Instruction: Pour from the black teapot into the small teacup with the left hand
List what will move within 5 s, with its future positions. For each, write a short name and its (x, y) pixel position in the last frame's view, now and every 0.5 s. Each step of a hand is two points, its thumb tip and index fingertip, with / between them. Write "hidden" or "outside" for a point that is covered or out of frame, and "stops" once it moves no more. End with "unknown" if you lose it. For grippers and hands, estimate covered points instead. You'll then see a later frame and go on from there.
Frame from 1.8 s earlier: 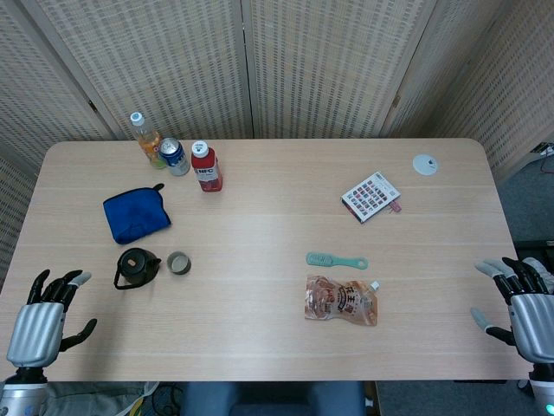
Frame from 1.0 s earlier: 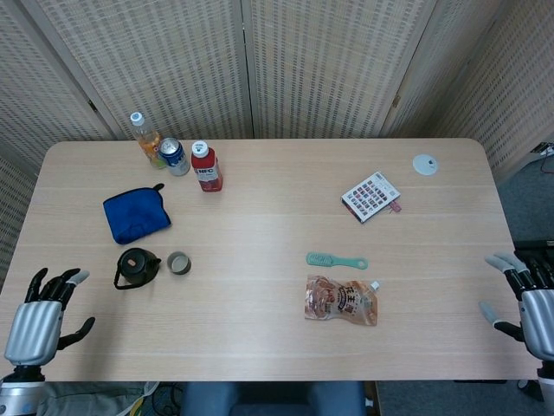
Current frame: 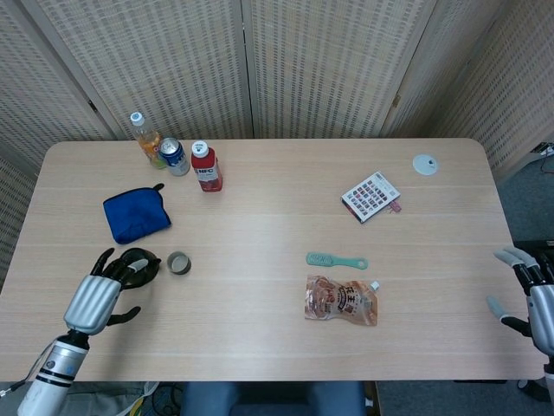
left robot hand: (138, 309)/(146, 262) (156, 298)/(163, 247) (159, 286)/(167, 236) (151, 281)/(156, 231) (141, 279)/(146, 231) (142, 289)/(150, 253) (133, 295)/(136, 266) (128, 295)/(130, 268) (127, 297)/(128, 271) stops

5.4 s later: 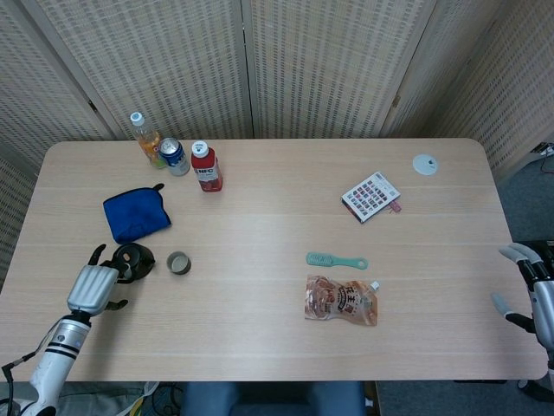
black teapot: (134, 263) (134, 263) (133, 264) (132, 269) (129, 273) (126, 279) (122, 279) (122, 270) (129, 265) (138, 261) (142, 256)
left robot hand: (126, 302)/(126, 276) (128, 304)/(121, 279) (128, 307)/(119, 283) (129, 309)/(119, 286) (129, 306)/(117, 287) (126, 296)/(116, 283) (124, 280)/(110, 274) (125, 271)/(111, 267) (129, 267)/(118, 262) (138, 263)/(128, 257) (147, 259)/(137, 254)
right robot hand: (493, 295)/(499, 250) (494, 294)/(499, 249) (493, 293)/(498, 248) (493, 293)/(498, 248) (493, 291)/(499, 247) (493, 289)/(500, 244) (496, 290)/(503, 245) (498, 291)/(505, 247) (504, 289)/(512, 243) (512, 285)/(523, 239) (517, 289)/(528, 242)

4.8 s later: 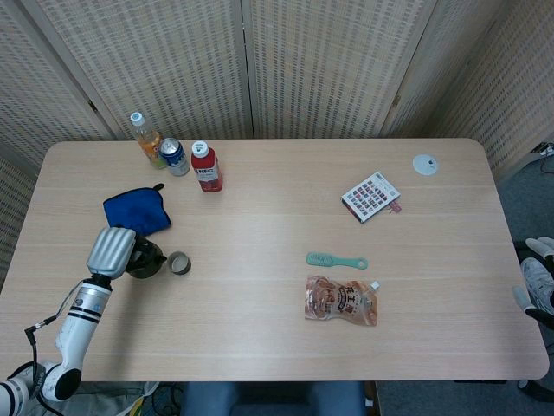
black teapot: (142, 257) (143, 253) (148, 250) (150, 250) (151, 249) (150, 248) (149, 248) (148, 247) (147, 247) (149, 249) (153, 250)
left robot hand: (145, 261)/(135, 255) (150, 256)/(140, 254) (157, 252)/(147, 253) (159, 252)/(150, 254) (160, 251)/(151, 254) (160, 251)/(151, 254) (160, 251)/(150, 254) stops
right robot hand: (515, 289)/(526, 241) (519, 290)/(532, 244) stops

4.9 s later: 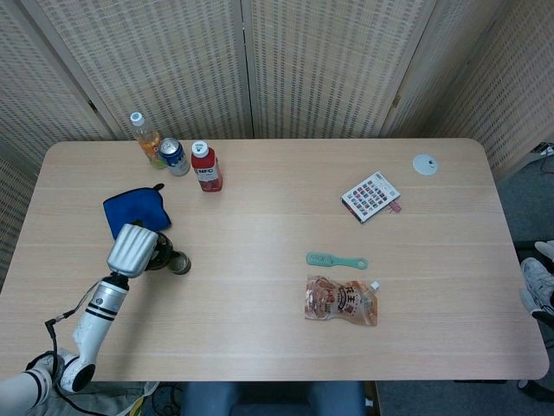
black teapot: (153, 250) (152, 252) (132, 260) (130, 270) stops
left robot hand: (159, 252)/(149, 252) (150, 250)/(137, 250) (130, 259)/(114, 257) (129, 270)/(116, 265) (134, 275)/(120, 270) (134, 278)/(125, 271) (130, 280)/(126, 265) (125, 280)/(123, 253) (118, 283)/(109, 251) (108, 293)/(92, 260) (101, 304)/(85, 270)
right robot hand: (522, 289)/(535, 244) (521, 290)/(533, 244) (515, 288)/(526, 243) (512, 286)/(522, 241) (510, 287)/(521, 242) (511, 288)/(522, 242) (512, 289)/(523, 243) (514, 290)/(525, 244) (506, 292)/(515, 248) (490, 297)/(494, 254) (476, 302)/(479, 257)

